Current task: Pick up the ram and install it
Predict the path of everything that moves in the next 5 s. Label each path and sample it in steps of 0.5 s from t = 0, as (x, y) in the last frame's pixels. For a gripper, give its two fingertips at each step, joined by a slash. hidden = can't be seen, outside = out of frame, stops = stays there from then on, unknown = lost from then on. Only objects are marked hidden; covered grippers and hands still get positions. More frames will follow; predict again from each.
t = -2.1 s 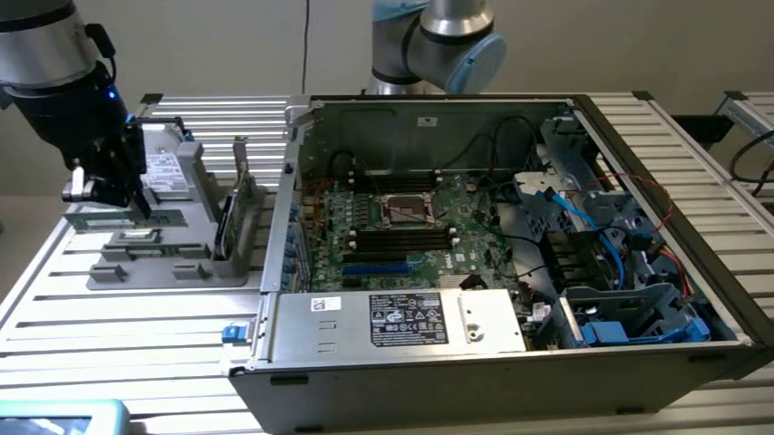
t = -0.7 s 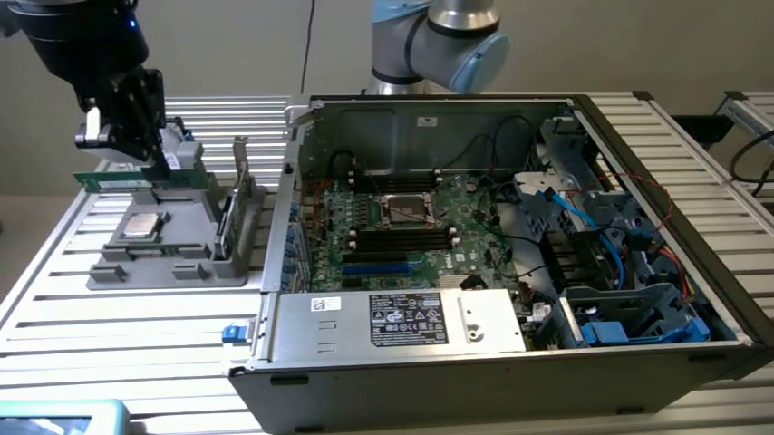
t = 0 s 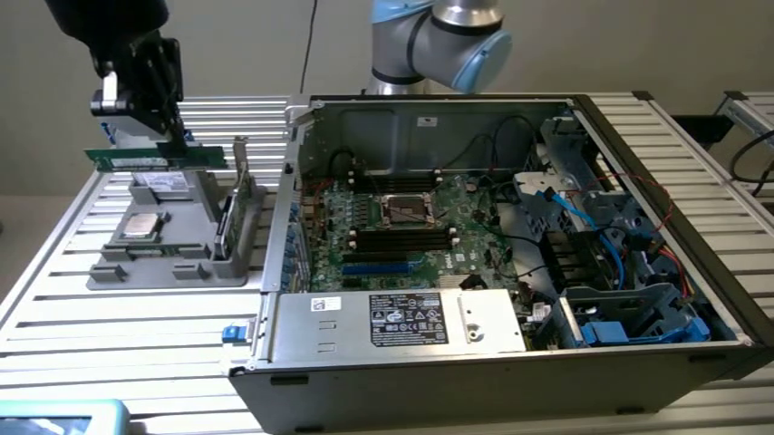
green RAM stick: (156, 158) (174, 148) (195, 140) (218, 137) (241, 137) (263, 137) (287, 137) (311, 139) (335, 141) (357, 139) (371, 134)
gripper: (176, 154)/(176, 155) (193, 138)/(192, 139) (216, 134)/(215, 135) (239, 132)/(238, 133) (262, 131)/(262, 132) (285, 130)/(285, 132) (308, 132)/(307, 133) (331, 134)/(331, 135) (354, 136)/(354, 137) (375, 133)/(376, 134) (393, 129)/(394, 130)

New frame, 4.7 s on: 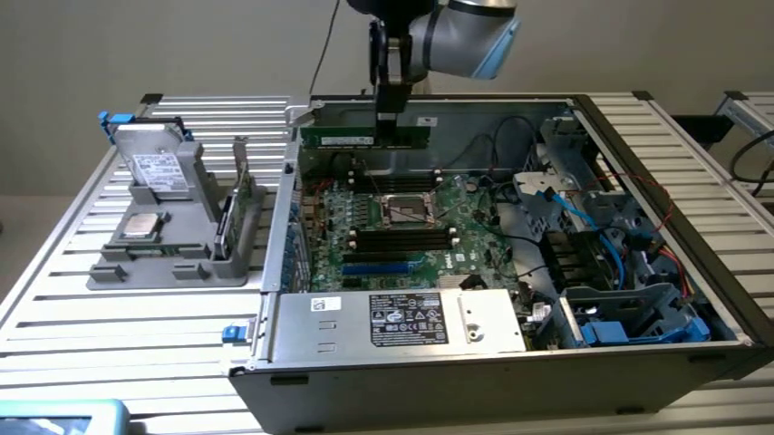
green RAM stick: (365, 138) (375, 132) (385, 127) (397, 126) (403, 126) (406, 127) (406, 128) (405, 129) (405, 130) stops
gripper: (384, 132)/(384, 133) (397, 126)/(397, 128) (404, 120)/(404, 121) (414, 119)/(415, 120) (424, 121)/(424, 122) (423, 119)/(423, 120) (423, 120)/(423, 121) (422, 122)/(422, 123) (422, 125)/(422, 126) stops

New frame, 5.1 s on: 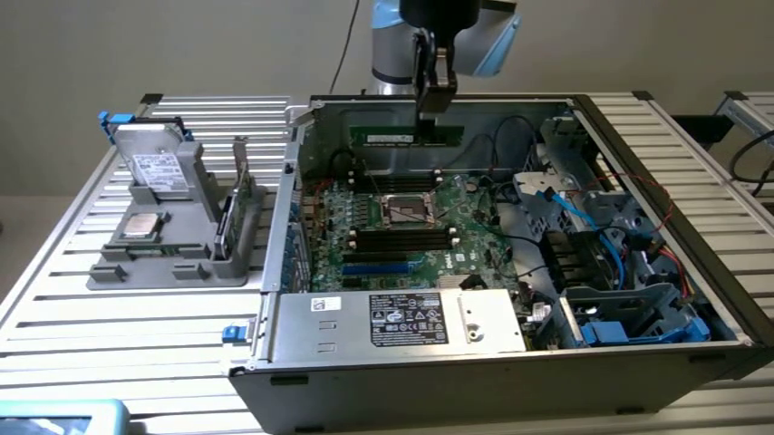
green RAM stick: (406, 137) (406, 141) (406, 147) (407, 153) (407, 159) (407, 164) (406, 170) (406, 175) (405, 180) (406, 184) (406, 189)
gripper: (423, 131)/(423, 132) (422, 136)/(422, 137) (422, 142)/(422, 143) (423, 147)/(424, 148) (423, 153)/(424, 155) (423, 159)/(423, 160) (423, 164)/(423, 165) (422, 170)/(422, 171) (422, 175)/(422, 176) (422, 181)/(422, 182) (422, 186)/(422, 187)

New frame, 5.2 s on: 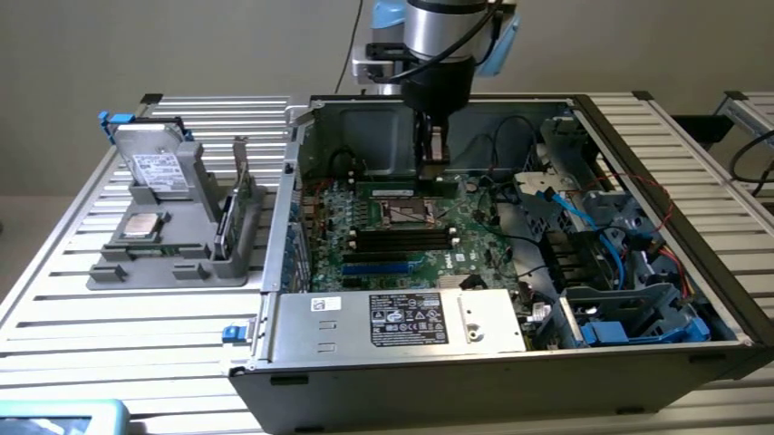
green RAM stick: (406, 191) (406, 193) (407, 197) (408, 201) (408, 204) (408, 208) (408, 211) (408, 214) (408, 216) stops
gripper: (422, 187)/(422, 188) (422, 189)/(422, 190) (422, 192)/(422, 193) (422, 196)/(422, 197) (422, 200)/(423, 201) (423, 203)/(423, 204) (423, 207)/(423, 208) (423, 209)/(423, 210) (422, 210)/(422, 211) (422, 213)/(422, 214) (422, 217)/(423, 218)

